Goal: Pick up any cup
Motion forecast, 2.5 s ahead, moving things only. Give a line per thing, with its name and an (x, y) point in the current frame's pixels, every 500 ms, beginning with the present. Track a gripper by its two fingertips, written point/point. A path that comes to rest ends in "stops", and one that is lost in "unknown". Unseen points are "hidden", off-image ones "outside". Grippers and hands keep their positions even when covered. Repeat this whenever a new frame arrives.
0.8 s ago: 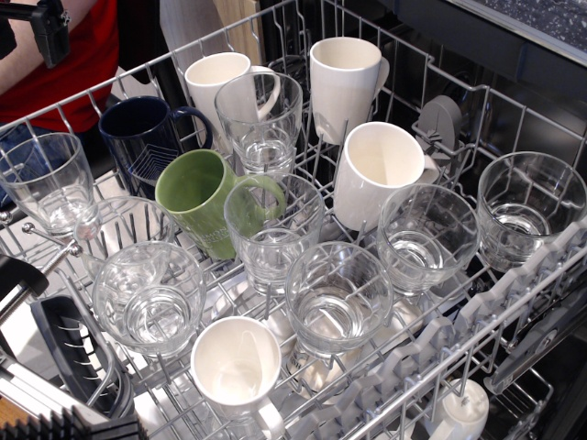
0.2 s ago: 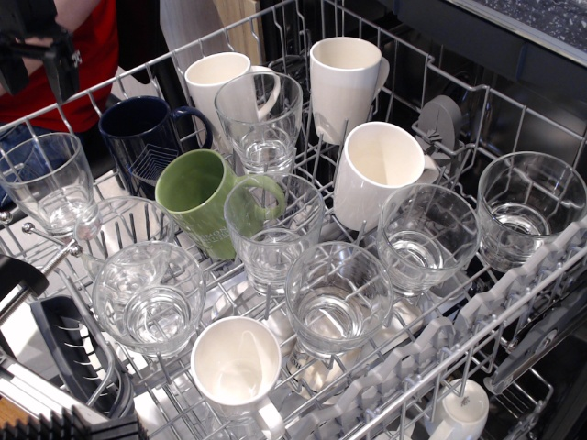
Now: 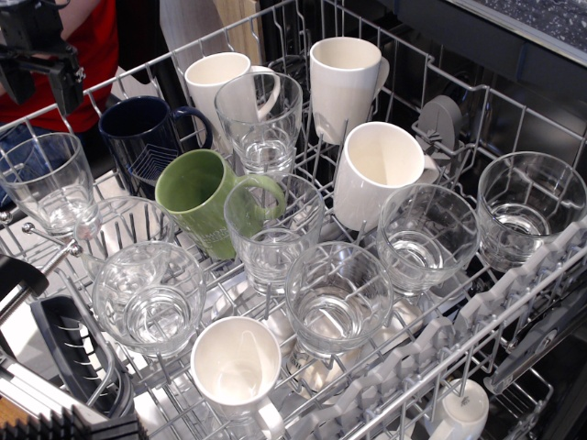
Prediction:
clear drinking glass: (49, 183) (49, 183) (49, 183) (44, 185) (39, 187) (48, 153)
black robot gripper: (20, 103)/(69, 113) (26, 145)/(72, 158) (40, 175)/(83, 187) (53, 181)/(79, 189) (66, 187)/(75, 192) (77, 150)/(86, 154)

